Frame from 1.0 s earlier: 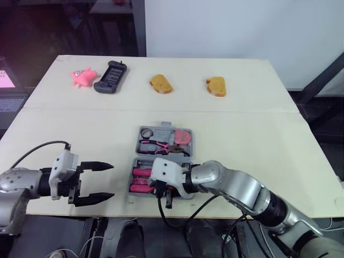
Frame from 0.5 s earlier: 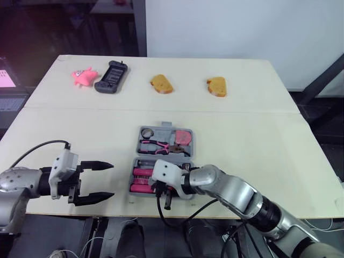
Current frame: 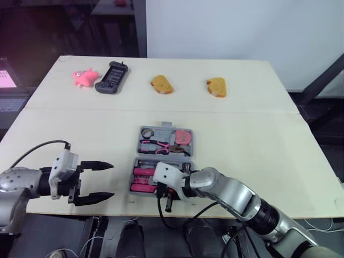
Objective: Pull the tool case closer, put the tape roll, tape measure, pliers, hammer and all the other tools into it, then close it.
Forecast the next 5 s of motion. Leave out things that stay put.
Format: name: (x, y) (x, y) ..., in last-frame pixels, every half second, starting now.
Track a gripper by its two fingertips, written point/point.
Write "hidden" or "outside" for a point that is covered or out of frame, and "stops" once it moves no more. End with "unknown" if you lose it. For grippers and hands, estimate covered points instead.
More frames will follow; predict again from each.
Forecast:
grey tool case: (163, 162) (163, 162) (163, 162) (163, 162) (163, 162) (164, 162) (166, 163) (164, 171) (163, 175) stops
left gripper: (114, 167)/(115, 194) (114, 167)/(115, 194) (114, 167)/(115, 195) (113, 165)/(115, 192) (115, 155)/(118, 175) (130, 151)/(130, 153) (140, 156)/(139, 159) (139, 164)/(138, 166) (138, 167)/(137, 169) (138, 169)/(136, 172) (137, 172)/(136, 175)
right gripper: (154, 190)/(155, 192) (149, 185)/(150, 188) (152, 185)/(154, 187) (155, 177)/(157, 180) (166, 158)/(168, 161) (204, 163)/(205, 166) (191, 158)/(192, 161) (186, 162)/(187, 164) (185, 165)/(186, 167) (185, 167)/(186, 169) (188, 168)/(189, 171)

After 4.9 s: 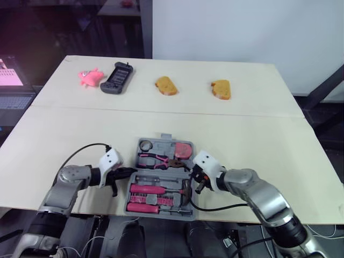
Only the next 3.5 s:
grey tool case: (162, 177) (162, 177) (162, 177) (162, 177) (160, 177) (158, 174) (158, 186) (158, 192)
left gripper: (138, 170)/(136, 172) (136, 183)/(135, 186) (140, 189)/(139, 192) (147, 193)/(145, 196) (145, 192)/(144, 195) (144, 192)/(142, 195) (118, 178)/(118, 180) (103, 170)/(103, 172)
right gripper: (187, 170)/(188, 172) (195, 163)/(196, 165) (192, 156)/(193, 159) (185, 150)/(186, 153) (177, 140)/(185, 150) (176, 135)/(183, 145) (177, 157)/(178, 169) (177, 170)/(174, 183)

